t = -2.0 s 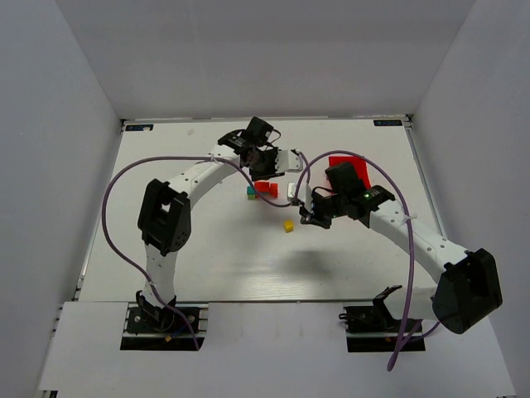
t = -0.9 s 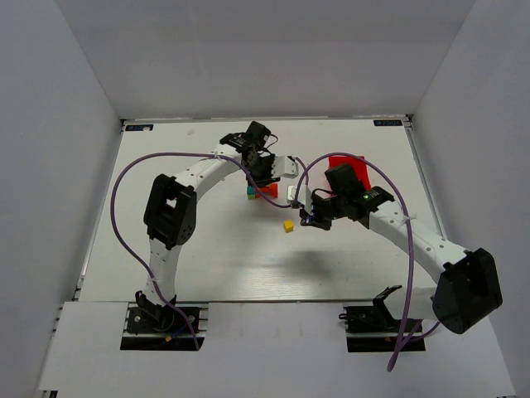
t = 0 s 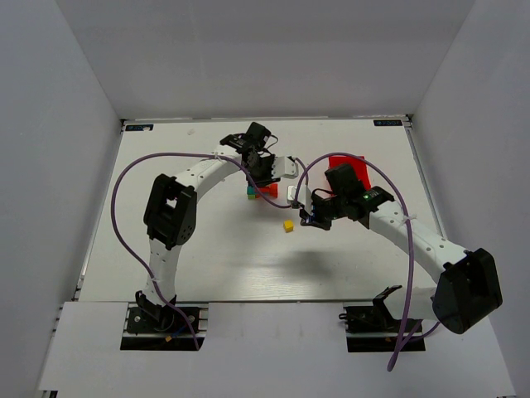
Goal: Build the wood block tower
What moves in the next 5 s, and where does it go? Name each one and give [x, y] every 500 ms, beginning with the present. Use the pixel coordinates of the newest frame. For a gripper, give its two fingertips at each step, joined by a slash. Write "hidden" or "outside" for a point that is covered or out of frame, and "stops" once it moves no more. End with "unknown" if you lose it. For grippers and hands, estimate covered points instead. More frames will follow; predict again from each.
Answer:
robot's left gripper: [264, 180]/[264, 186] [263, 179]/[263, 186] [263, 179]/[263, 186] [263, 179]/[263, 186] [263, 178]/[263, 186] [263, 173]/[264, 185] [226, 162]/[236, 171] [181, 192]/[207, 194] [180, 196]/[205, 198] stops
robot's right gripper: [301, 223]/[301, 223] [301, 223]/[301, 223] [301, 224]/[301, 223] [301, 224]/[301, 224] [301, 224]/[301, 224] [301, 225]/[301, 223] [301, 233]/[302, 215] [282, 201]/[286, 178] [263, 185]/[263, 167] [264, 190]/[264, 172] [264, 191]/[264, 173]

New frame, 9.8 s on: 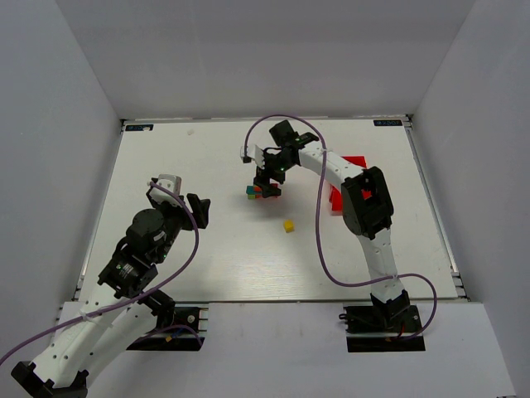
small yellow cube: [288, 226] [288, 226] [288, 226] [288, 226] [287, 226] [285, 225] [282, 219] [273, 187] [264, 178] stops
robot's left gripper: [184, 196]/[208, 199] [184, 196]/[208, 199] [199, 198]/[199, 198] stops
robot's right gripper: [264, 196]/[265, 176] [272, 188]/[275, 166] [297, 203]/[297, 203] [292, 223]/[289, 209] [292, 230]/[287, 214] [290, 234]/[286, 218] [287, 227]/[287, 221] [277, 192]/[277, 185] [266, 181]/[267, 174] stops

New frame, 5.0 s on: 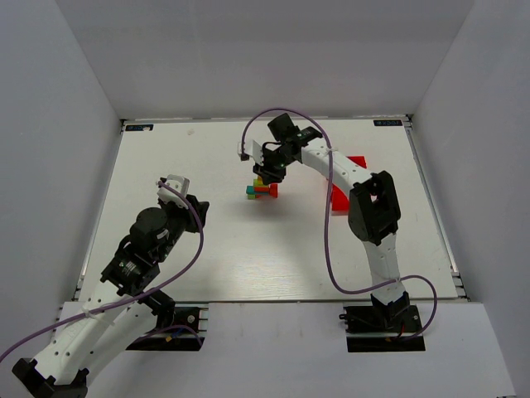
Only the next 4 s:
robot's left gripper: [197, 199]/[208, 201] [197, 199]/[208, 201] [197, 199]/[208, 202] [197, 199]/[208, 202] [197, 199]/[208, 202] [197, 199]/[208, 202] [197, 199]/[208, 202] [197, 199]/[208, 202] [194, 198]/[221, 206]
robot's right gripper: [264, 183]/[265, 176] [264, 184]/[265, 177] [265, 184]/[265, 178] [265, 183]/[265, 177] [265, 183]/[265, 177] [266, 183]/[265, 177] [265, 185]/[265, 176] [266, 192]/[266, 170] [295, 202]/[303, 176]

